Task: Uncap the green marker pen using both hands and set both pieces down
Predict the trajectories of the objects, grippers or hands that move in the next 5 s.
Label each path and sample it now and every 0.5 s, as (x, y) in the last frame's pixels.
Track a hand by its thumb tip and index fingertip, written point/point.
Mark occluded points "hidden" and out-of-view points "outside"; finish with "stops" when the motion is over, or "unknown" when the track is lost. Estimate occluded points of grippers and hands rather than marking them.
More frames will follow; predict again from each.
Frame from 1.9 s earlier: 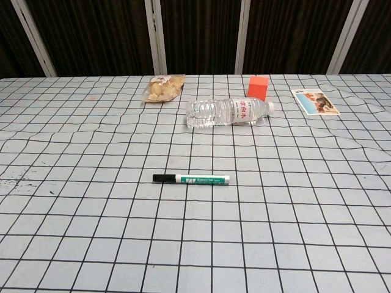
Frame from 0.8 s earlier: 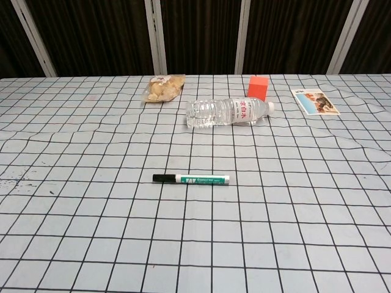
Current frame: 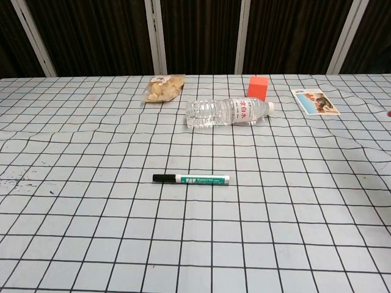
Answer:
right robot hand: (388, 114)/(390, 76) (294, 140)/(285, 105) (245, 159)/(235, 127) (225, 170)/(217, 143) (209, 180)/(202, 154) (199, 188)/(193, 165) (198, 190)/(194, 172) (201, 187)/(197, 172) (206, 185)/(203, 173) (208, 185)/(206, 175) (208, 183)/(206, 173)

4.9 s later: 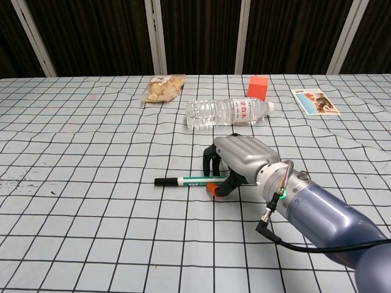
green and white marker pen: (200, 181) (198, 172) (200, 156) (239, 99) (306, 34) (294, 1) (254, 12) (223, 8) hidden hidden hidden
black marker cap: (166, 182) (163, 171) (163, 152) (199, 95) (254, 33) (239, 2) (209, 37) (191, 33) (175, 11) (155, 3) (157, 9)
left robot hand: outside outside outside outside outside (7, 34)/(10, 0) (59, 20)/(68, 0) (91, 27)/(104, 0) (117, 29)/(131, 0) (139, 26)/(153, 0) (147, 34)/(161, 0)
right robot hand: (208, 185)/(206, 175) (206, 176)/(205, 167) (207, 160)/(207, 151) (249, 105)/(249, 94) (319, 38)/(319, 27) (318, 0)/(317, 0) (270, 7)/(266, 0) outside outside outside outside

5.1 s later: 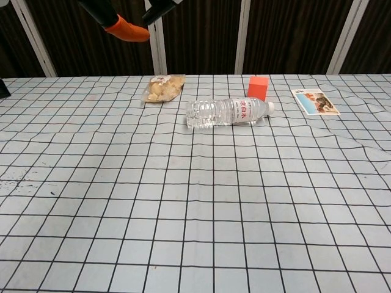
black marker cap: (158, 10) (157, 3) (158, 6) (157, 5) (163, 7) (162, 5) (163, 5) (160, 3) (157, 1) (154, 0) (154, 0)
left robot hand: (148, 35)/(162, 0) (157, 35)/(169, 9) (156, 27)/(161, 3) (158, 20)/(158, 0) (162, 19)/(162, 0) (162, 16)/(161, 0) (161, 16)/(160, 0) (159, 13)/(157, 0) (156, 10)/(155, 0) (150, 6)/(150, 0) (149, 6)/(149, 0)

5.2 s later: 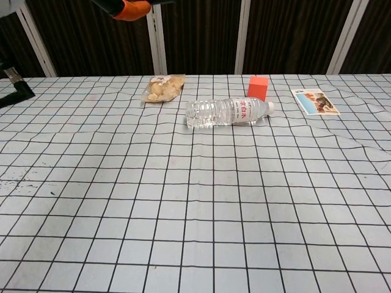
green and white marker pen: hidden hidden (275, 46) (264, 98) (249, 138) (248, 142) (245, 137) (246, 156) (255, 172) (260, 172) (261, 172)
black marker cap: (154, 0) hidden (68, 78) (82, 112) (98, 143) (112, 162) stops
left robot hand: (149, 6)/(150, 0) (84, 3)/(85, 0) (66, 68)/(67, 57) (76, 119)/(77, 108) (90, 147)/(94, 135) (100, 153)/(113, 124) (76, 132)/(90, 94) (47, 105)/(61, 60) (46, 105)/(62, 60) (29, 119)/(46, 67) outside
right robot hand: outside outside (283, 48)/(281, 35) (273, 100)/(271, 89) (258, 140)/(256, 130) (256, 144)/(255, 133) (253, 139)/(252, 129) (253, 158)/(252, 149) (259, 177)/(257, 129) (320, 159)/(314, 95) outside

